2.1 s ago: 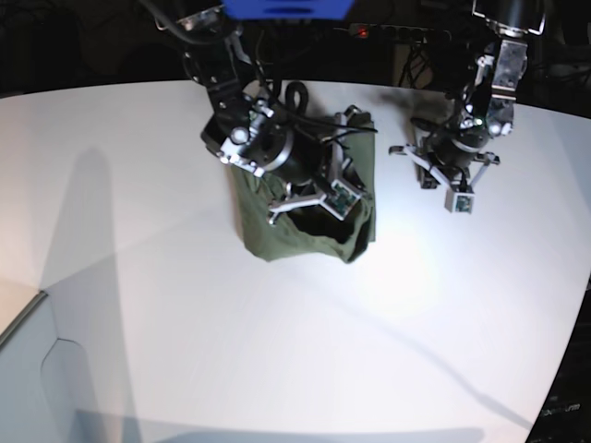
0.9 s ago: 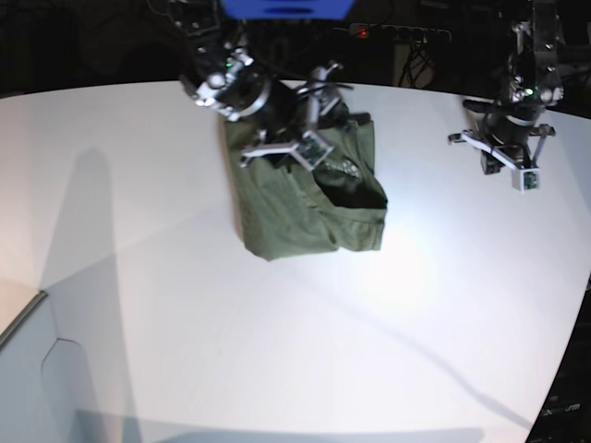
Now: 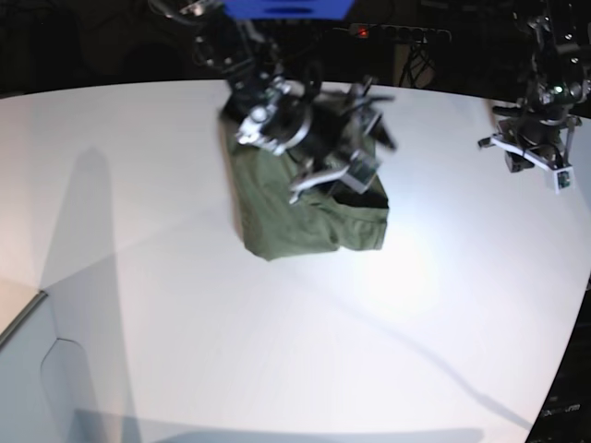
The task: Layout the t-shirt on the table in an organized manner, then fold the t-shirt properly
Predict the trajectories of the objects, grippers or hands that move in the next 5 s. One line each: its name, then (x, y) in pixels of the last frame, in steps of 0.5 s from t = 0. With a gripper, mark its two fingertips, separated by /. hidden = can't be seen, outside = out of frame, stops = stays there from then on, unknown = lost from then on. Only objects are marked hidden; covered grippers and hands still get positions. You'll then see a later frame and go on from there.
olive green t-shirt: (308, 181) (308, 181) (308, 181) (308, 181) (308, 181) (308, 181) (316, 184) (322, 180) stops
robot's left gripper: (521, 161)/(512, 163) (418, 157)/(407, 159) (380, 157)/(369, 157) (391, 156)/(353, 158) (372, 163)/(351, 166) (365, 172)/(364, 172) (396, 186)/(395, 187) (407, 169)/(385, 174) (424, 190)/(393, 199) (386, 188)/(355, 194) (374, 191)/(363, 191)
robot's right gripper: (388, 151)/(368, 180) (272, 212)/(242, 232) (249, 195)/(219, 214) (250, 194)/(220, 214) (250, 192)/(220, 211) (244, 188)/(215, 208) (243, 190)/(214, 210) (246, 190)/(217, 210) (246, 188)/(217, 207) (244, 180)/(215, 200) (246, 182)/(217, 202)

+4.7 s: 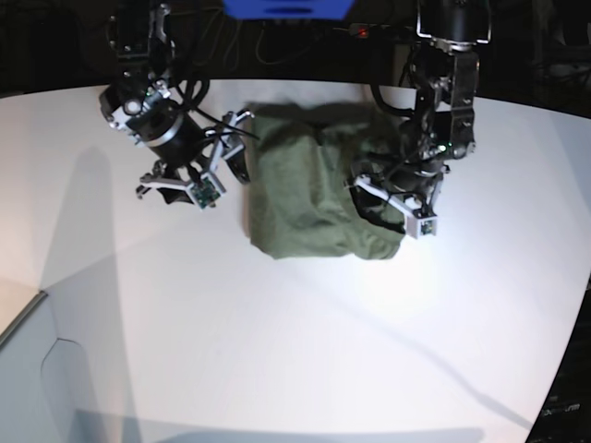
olive green t-shirt: (324, 181) (318, 184) (278, 186) (244, 185) (235, 172) (230, 163) stops
robot's left gripper: (391, 192)/(361, 197) (365, 198)/(360, 198) (333, 231)/(329, 228) (254, 235)/(251, 230) (236, 227)/(229, 205) (241, 302)/(217, 258) (394, 348)/(347, 328) (493, 220)/(450, 219) (490, 203)/(447, 202) (416, 208)/(370, 203) (442, 186)/(395, 181)
robot's right gripper: (244, 181)/(215, 201) (245, 182)/(216, 202) (206, 190)/(176, 206) (155, 199)/(124, 205) (152, 194)/(121, 200) (153, 195)/(122, 201) (163, 188)/(161, 188) (201, 148)/(199, 148) (212, 132)/(210, 132) (186, 151)/(185, 152) (172, 133)/(171, 133)

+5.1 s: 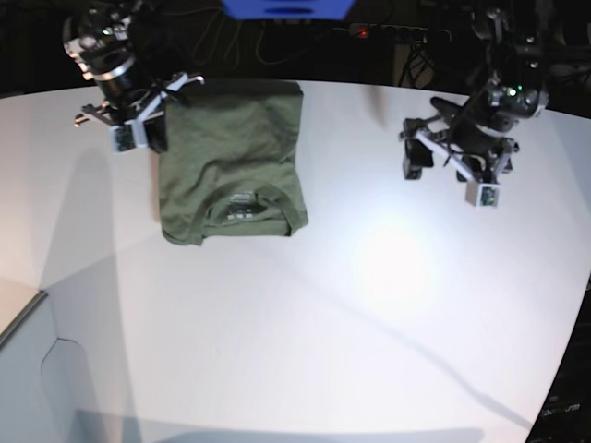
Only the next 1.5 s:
robot's left gripper: (457, 174)/(411, 171) (450, 75)/(450, 75) (443, 21)/(443, 21) (413, 13)/(413, 13)
robot's right gripper: (162, 145)/(161, 146) (142, 69)/(141, 69) (191, 2)/(190, 2) (192, 2)/(191, 2)

